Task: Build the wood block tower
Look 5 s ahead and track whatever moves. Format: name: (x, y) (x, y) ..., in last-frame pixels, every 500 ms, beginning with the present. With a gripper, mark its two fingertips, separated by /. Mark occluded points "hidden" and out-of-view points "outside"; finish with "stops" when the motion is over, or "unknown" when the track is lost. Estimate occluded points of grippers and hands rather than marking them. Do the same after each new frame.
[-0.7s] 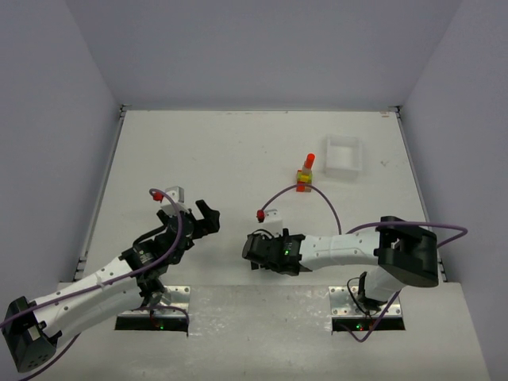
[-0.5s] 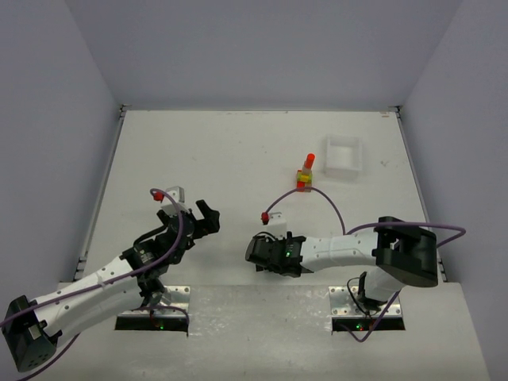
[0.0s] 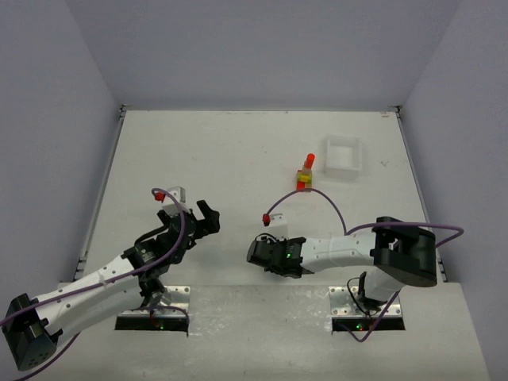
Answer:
green half-round block: hidden hidden hidden (304, 142) (307, 155) stops
robot's left gripper: (192, 217)/(217, 213) (191, 217)/(217, 213) (188, 217)/(214, 213) (187, 211)/(215, 207) (185, 205)/(213, 202) stops
robot's right gripper: (268, 261)/(274, 260) (272, 242)/(277, 240) (282, 160)/(286, 157) (308, 152)/(311, 148) (308, 161)/(310, 157) (309, 156)/(312, 151) stops

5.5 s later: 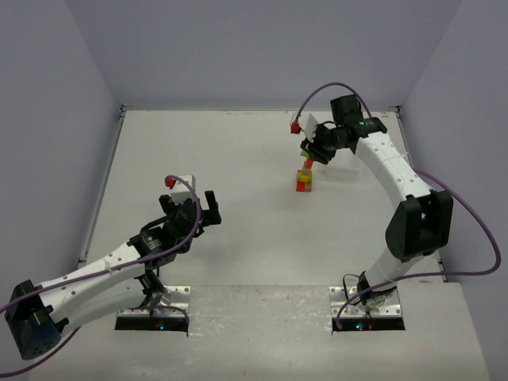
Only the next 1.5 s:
robot's left gripper: (187, 205)/(216, 204) (188, 205)/(217, 204) (198, 202)/(225, 202) (201, 205)/(228, 205)
robot's right gripper: (310, 158)/(313, 150) (305, 164)/(317, 140) (313, 143)/(337, 127) (343, 197)/(371, 206)

